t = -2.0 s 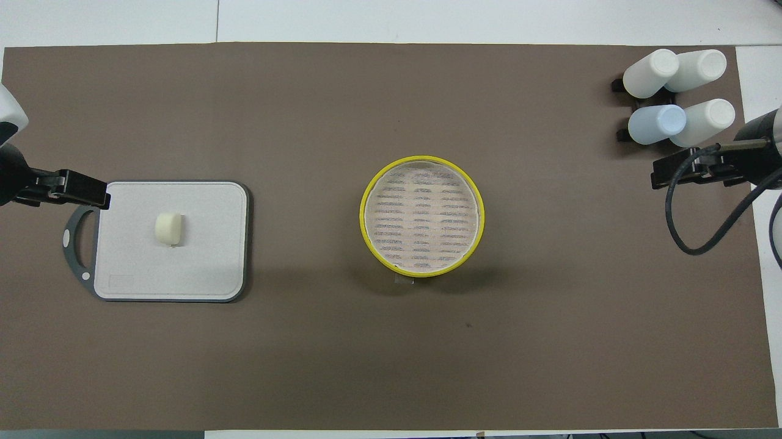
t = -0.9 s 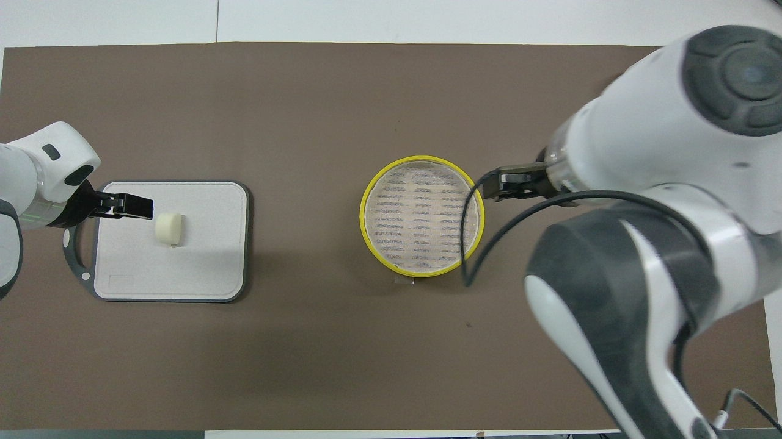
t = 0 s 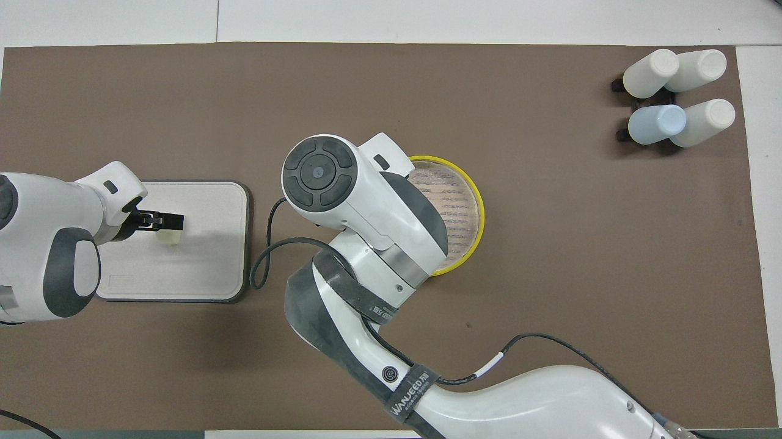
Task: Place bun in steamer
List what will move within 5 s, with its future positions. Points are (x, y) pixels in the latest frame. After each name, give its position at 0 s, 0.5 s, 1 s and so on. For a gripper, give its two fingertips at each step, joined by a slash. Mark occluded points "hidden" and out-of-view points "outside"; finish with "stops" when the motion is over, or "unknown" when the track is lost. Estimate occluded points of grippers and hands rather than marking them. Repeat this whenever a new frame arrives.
small white bun: (170, 228) (170, 228) (170, 228) (170, 228) (170, 228) (170, 228) (163, 225) (159, 220) (160, 218) (212, 218) (299, 222)
yellow-rimmed woven steamer lid: (422, 216) (422, 216) (422, 216) (422, 216) (422, 216) (422, 216) (422, 216) (427, 216) (442, 216) (536, 177) hidden
robot's left gripper: (175, 221)/(129, 220) (184, 226)/(140, 225) (187, 225)/(143, 224) (186, 224)/(156, 223) (185, 224)/(161, 223) (182, 223)/(162, 222) (176, 219)/(155, 218) (174, 210)/(151, 210) (176, 208)/(152, 208) (225, 207)/(201, 208) (307, 207)/(285, 210)
robot's right gripper: (391, 211)/(341, 208) (391, 203)/(344, 203) (387, 223)/(340, 225) (391, 214)/(345, 221) (382, 220)/(343, 225) (377, 222)/(350, 226) (365, 222)/(361, 223) (367, 224)/(363, 224) (378, 223)/(374, 224) (466, 186)/(461, 187) (541, 176)/(536, 177)

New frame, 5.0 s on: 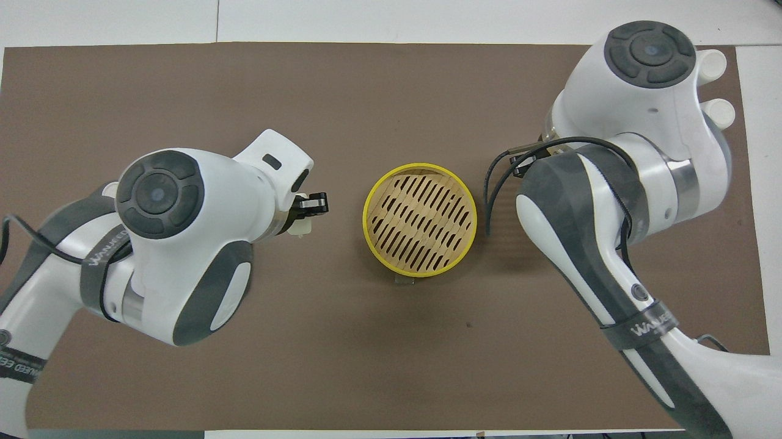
small white bun: (299, 222) hidden hidden hidden hidden hidden hidden (414, 228) (414, 228) hidden hidden
yellow-rimmed woven steamer lid: hidden (651, 168) (648, 170) (648, 171) (648, 171) (647, 170) (646, 167) hidden (511, 199) (436, 218) (425, 206)
robot's left gripper: (306, 207)/(284, 210) (380, 215)/(358, 218) (418, 213)/(397, 215) (425, 220)/(405, 221) (428, 225)/(396, 226) (432, 221)/(387, 223) (408, 210)/(357, 215) (309, 185)/(252, 191) (186, 178)/(122, 185) (129, 190)/(62, 192) (115, 195)/(51, 199)
robot's right gripper: (540, 176)/(535, 177) (586, 173)/(582, 174) (585, 179)/(580, 180) (584, 179)/(580, 180) (584, 179)/(580, 180) (584, 179)/(579, 180) (581, 177)/(577, 178) (519, 181)/(514, 181) (439, 200)/(434, 200) (374, 219)/(369, 220) (364, 207)/(359, 207)

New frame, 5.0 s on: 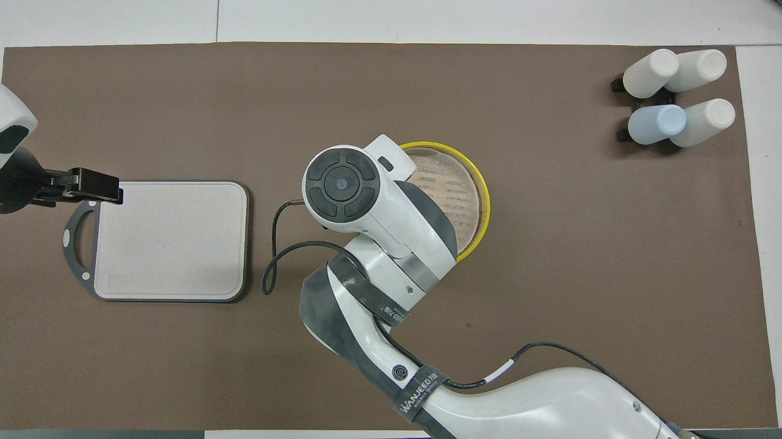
robot's right gripper: (364, 207)/(359, 207) (366, 210)/(361, 210) (366, 213)/(361, 213) (364, 215)/(360, 215) (364, 216)/(360, 216) (365, 216)/(361, 216) (366, 216)/(361, 216) (390, 210)/(349, 210) (485, 177)/(431, 174) (599, 162)/(539, 159) (666, 167)/(604, 169)

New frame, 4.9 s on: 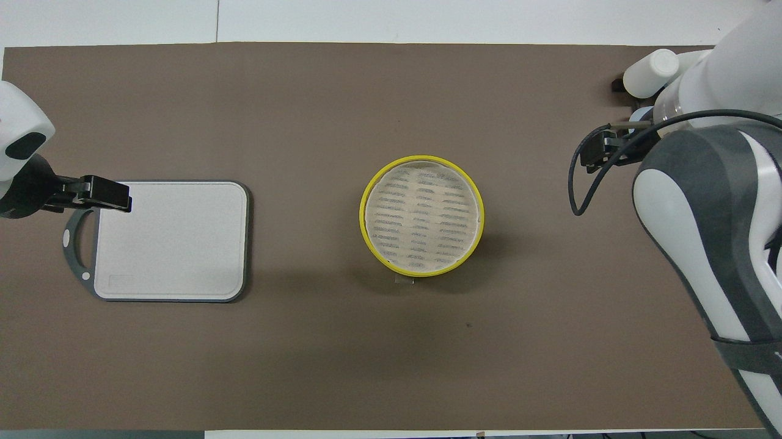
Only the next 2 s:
robot's right gripper: (652, 167)/(591, 167) (686, 180)/(622, 180) (683, 179)/(620, 180) (690, 179)/(626, 183) (688, 172)/(624, 176)

